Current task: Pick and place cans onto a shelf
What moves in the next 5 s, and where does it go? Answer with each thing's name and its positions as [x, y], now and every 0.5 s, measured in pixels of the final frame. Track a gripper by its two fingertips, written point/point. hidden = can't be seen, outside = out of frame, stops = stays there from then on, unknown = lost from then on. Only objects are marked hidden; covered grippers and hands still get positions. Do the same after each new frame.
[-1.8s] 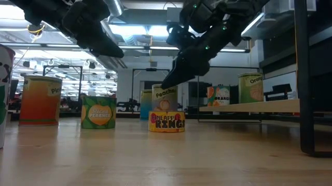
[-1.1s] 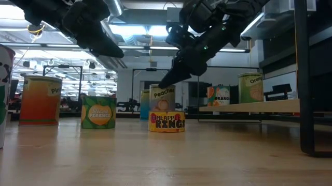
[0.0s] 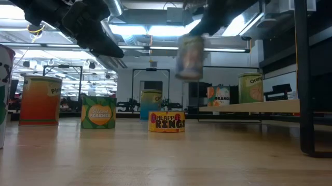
tall yellow and purple peaches can: [190, 58] [245, 38] [264, 60] [271, 72] [270, 78] [268, 84] [262, 84] stops
robot's left gripper: [124, 55]/[122, 53] [124, 55]/[123, 52] [124, 55]/[123, 52] [124, 55]/[123, 52] [124, 55]/[123, 52] [124, 55]/[123, 52] [124, 55]/[123, 52] [124, 55]/[123, 52] [129, 39]/[128, 33] [140, 19]/[138, 13] [120, 67]/[119, 63]
robot's right gripper: [192, 33]/[192, 33] [247, 11]/[247, 12] [272, 41]/[271, 41] [272, 47]/[272, 47] [267, 58]/[267, 59] [265, 63]/[265, 63] [266, 63]/[264, 63] [264, 59]/[263, 60] [253, 33]/[251, 34] [253, 30]/[248, 33] [253, 30]/[248, 33]

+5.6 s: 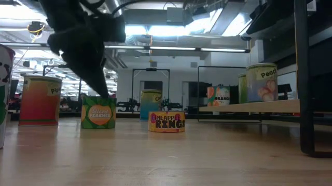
short green sliced peaches can: [99, 113] [99, 113] [103, 111] [120, 92] [175, 36] [209, 35] [223, 73] [226, 90] stops
robot's left gripper: [107, 98]/[106, 98] [106, 102]/[106, 103] [106, 102]/[106, 102] [126, 77]/[125, 77] [177, 18]/[177, 18] [212, 21]/[212, 21] [231, 65]/[231, 65] [230, 79]/[230, 79] stops

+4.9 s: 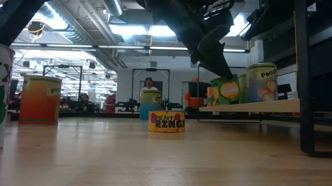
robot's left gripper: [231, 78]/[231, 78] [231, 78]/[231, 78] [230, 78]/[231, 78] [234, 73]/[235, 73] [227, 76]/[228, 76] [205, 62]/[205, 62] [199, 94]/[199, 94] [220, 89]/[220, 89] [216, 75]/[216, 75] [179, 20]/[179, 20] [127, 11]/[127, 10]

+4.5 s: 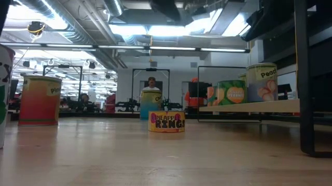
robot's left gripper: [179, 20]/[179, 20] [127, 11]/[127, 10] [113, 15]/[113, 15] stops
robot's right gripper: [251, 38]/[246, 41] [247, 36]/[243, 38] [244, 33]/[241, 36] [235, 15]/[228, 23] [207, 26]/[204, 32] [175, 55]/[174, 55] [160, 79]/[160, 76] [155, 84]/[156, 81] [152, 88]/[153, 85] [155, 93]/[155, 90] [155, 92]/[155, 91]

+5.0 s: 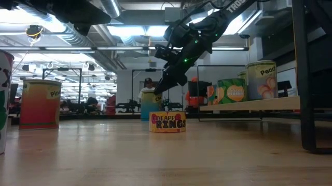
tall yellow and blue cherries can: [151, 105] [156, 106] [156, 103] [156, 100] [152, 86] [147, 51] [171, 19] [218, 10] [268, 14] [290, 43] [300, 63]
robot's right gripper: [155, 92]/[155, 91] [155, 92]/[155, 91] [154, 91]/[154, 91] [154, 91]/[154, 91] [149, 70]/[149, 70] [146, 30]/[146, 30] outside outside outside [303, 15]/[303, 15] [299, 42]/[299, 42]

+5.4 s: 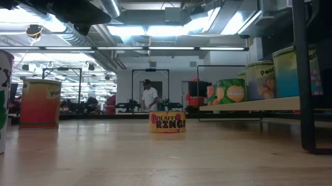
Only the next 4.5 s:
robot's left gripper: [112, 16]/[112, 16] [112, 16]/[112, 16] [112, 16]/[112, 16] [112, 16]/[112, 16] [112, 16]/[112, 16] [116, 4]/[115, 0] outside outside outside outside
robot's right gripper: [298, 53]/[298, 53] [300, 53]/[298, 53] [306, 54]/[299, 55] [307, 53]/[299, 54] [305, 25]/[295, 28] [281, 20]/[274, 22] [271, 22]/[265, 23] [272, 21]/[266, 23] [280, 16]/[271, 20] [280, 15]/[271, 19]

